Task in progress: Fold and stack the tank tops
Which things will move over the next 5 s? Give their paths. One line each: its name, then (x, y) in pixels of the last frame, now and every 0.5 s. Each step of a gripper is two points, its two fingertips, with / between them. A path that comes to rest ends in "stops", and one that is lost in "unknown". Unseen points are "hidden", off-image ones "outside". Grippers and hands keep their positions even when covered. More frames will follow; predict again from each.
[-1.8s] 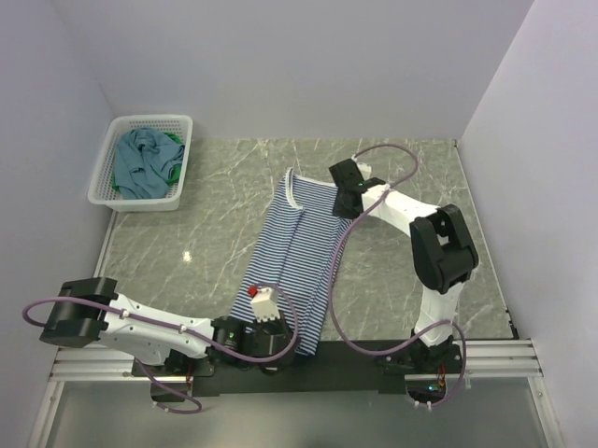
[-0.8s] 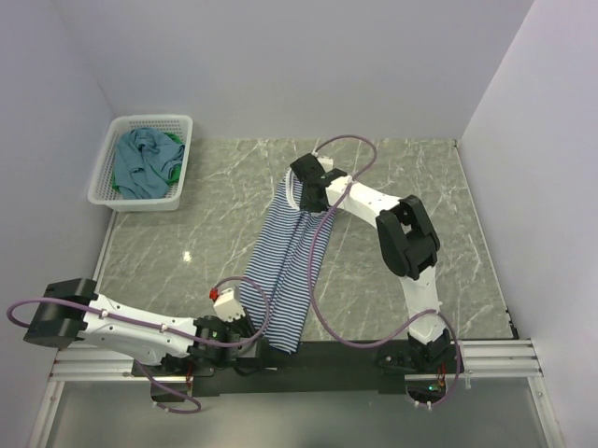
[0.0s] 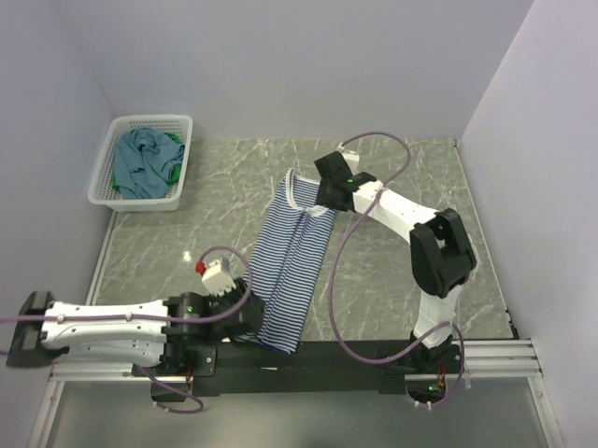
blue and white striped tank top: (283, 261) (283, 261) (283, 261) (295, 238) (299, 232) (299, 232) (299, 232) (299, 232) (299, 232) (296, 249) (295, 246)
robot's left gripper: (253, 307)/(263, 302) (247, 274)/(255, 271) (252, 253)/(260, 249) (258, 211)/(265, 207) (251, 238)/(260, 233) (237, 292)/(248, 286) (240, 301)/(252, 296) (248, 299)/(257, 294) (256, 298)/(259, 296) (262, 316)/(262, 316) (270, 312)/(270, 312)
robot's right gripper: (323, 202)/(335, 205) (334, 215)/(340, 217) (333, 197)/(335, 197) (334, 173)/(334, 173) (346, 163)/(362, 169) (341, 252)/(359, 257) (324, 307)/(341, 310) (312, 311)/(325, 314) (319, 313)/(321, 314) (326, 328)/(326, 328) (326, 326)/(326, 326)

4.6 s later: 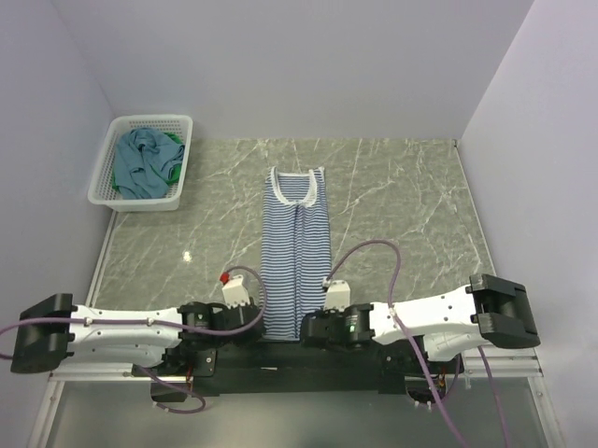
blue and white striped tank top: (295, 255) (295, 242) (295, 230) (294, 221) (294, 218) (294, 219) (295, 221) (296, 225) (298, 229) (300, 235) (297, 261)
robot's left gripper: (264, 328)/(264, 328) (269, 298)/(269, 298) (266, 251)/(266, 251) (269, 211)/(269, 211) (259, 204)/(270, 199) (278, 253)/(279, 252) (272, 275)/(272, 275) (258, 277)/(269, 271) (264, 274)/(272, 269) (271, 277)/(271, 277) (274, 321)/(274, 321)
robot's right gripper: (326, 337)/(326, 337) (326, 316)/(326, 316) (329, 269)/(329, 269) (324, 222)/(324, 222) (326, 206)/(342, 207) (312, 239)/(323, 239) (316, 263)/(325, 264) (327, 276)/(342, 278) (325, 277)/(337, 279) (331, 281)/(331, 281) (335, 318)/(335, 318)

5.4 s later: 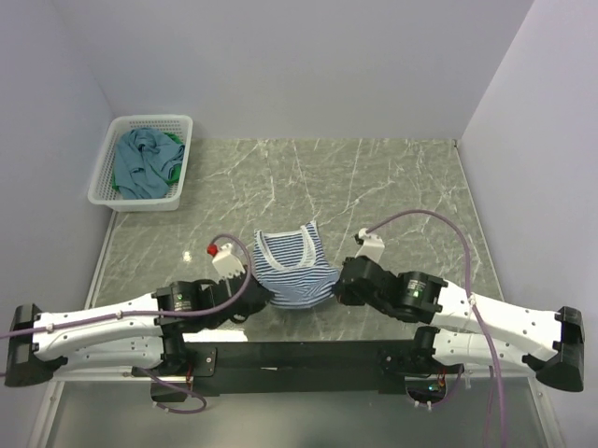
blue and white striped tank top: (294, 267) (288, 247) (281, 225) (281, 225) (283, 226) (284, 227) (288, 229) (293, 232) (340, 242) (362, 247) (380, 255)
robot's left gripper: (272, 294)/(272, 294) (254, 240)/(254, 240) (240, 199)/(251, 188) (250, 188)/(253, 186) (265, 243)/(265, 243) (265, 244)/(268, 242) (258, 232)/(265, 229) (252, 235)/(260, 231) (275, 243)/(285, 239) (311, 242)/(319, 239) (343, 252)/(346, 251)
robot's right gripper: (334, 288)/(334, 288) (321, 240)/(321, 240) (305, 198)/(320, 200) (306, 214)/(319, 215) (308, 246)/(314, 247) (316, 239)/(334, 243) (308, 232)/(320, 234) (319, 238)/(319, 238) (375, 255)/(375, 255) (395, 258)/(404, 263) (411, 229)/(427, 240)

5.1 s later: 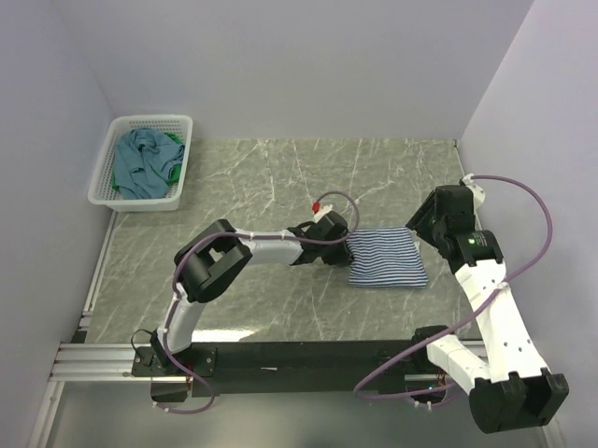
blue and white striped tank top: (386, 258) (424, 260) (439, 258) (446, 258) stops
teal tank top: (146, 163) (146, 163) (146, 163) (146, 163) (146, 163) (146, 163) (146, 163) (147, 163) (155, 145) (188, 123) (296, 240)
robot's left gripper: (349, 259)/(352, 259) (386, 263)/(389, 263) (409, 260)/(414, 258) (379, 255)/(387, 253) (253, 165)/(263, 157) (157, 144)/(168, 132) (166, 169)/(176, 157) (165, 159)/(165, 159) (140, 93)/(140, 93) (167, 6)/(167, 6) (302, 258)/(302, 258)
robot's right gripper: (413, 221)/(429, 232) (410, 223)/(426, 233) (411, 222)/(427, 232) (408, 222)/(424, 232) (370, 214)/(388, 220) (335, 209)/(354, 213) (330, 211)/(348, 214) (330, 214)/(347, 216) (328, 204)/(345, 207) (337, 191)/(354, 195) (356, 228)/(373, 234)

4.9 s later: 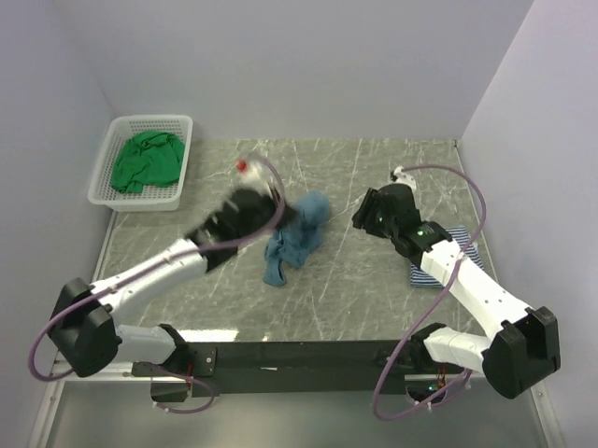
teal tank top: (295, 236) (302, 268) (300, 272) (300, 274) (301, 274) (306, 274) (314, 275) (312, 278) (305, 282) stops
robot's left gripper: (298, 207)/(298, 207) (288, 309)/(290, 309) (280, 312)/(280, 311) (267, 313)/(277, 310) (264, 307)/(271, 305) (257, 308)/(268, 305) (265, 308)/(272, 306) (256, 308)/(256, 308) (235, 302)/(235, 302) stops
robot's right gripper: (354, 217)/(371, 222) (333, 248)/(350, 250) (296, 237)/(314, 237) (294, 236)/(311, 235) (312, 234)/(312, 234) (349, 256)/(349, 256) (356, 272)/(371, 276) (357, 279)/(374, 283) (355, 289)/(371, 293) (353, 302)/(361, 305) (350, 298)/(363, 304)

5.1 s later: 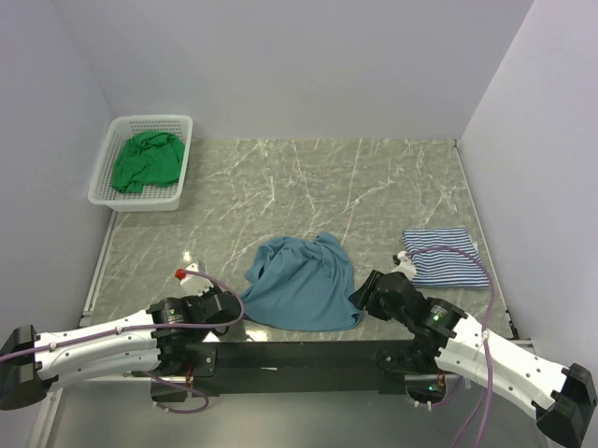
teal tank top: (303, 284) (303, 284) (303, 284) (300, 279) (298, 231) (296, 180) (297, 157) (305, 175) (325, 224) (328, 230) (328, 230)
robot's left gripper: (234, 302)/(234, 302) (234, 302)/(234, 302) (234, 302)/(234, 302) (235, 290)/(235, 290) (163, 158)/(163, 158) (221, 96)/(221, 96) (209, 42)/(209, 42) (241, 213)/(242, 212) (244, 258)/(254, 248) (242, 209)/(252, 202) (227, 206)/(234, 200)
robot's right gripper: (350, 299)/(363, 304) (347, 305)/(358, 309) (352, 311)/(359, 312) (357, 299)/(357, 299) (448, 173)/(448, 173) (393, 118)/(393, 118) (376, 67)/(376, 67) (368, 245)/(368, 245) (378, 252)/(389, 262) (333, 267)/(343, 271) (262, 285)/(270, 284)

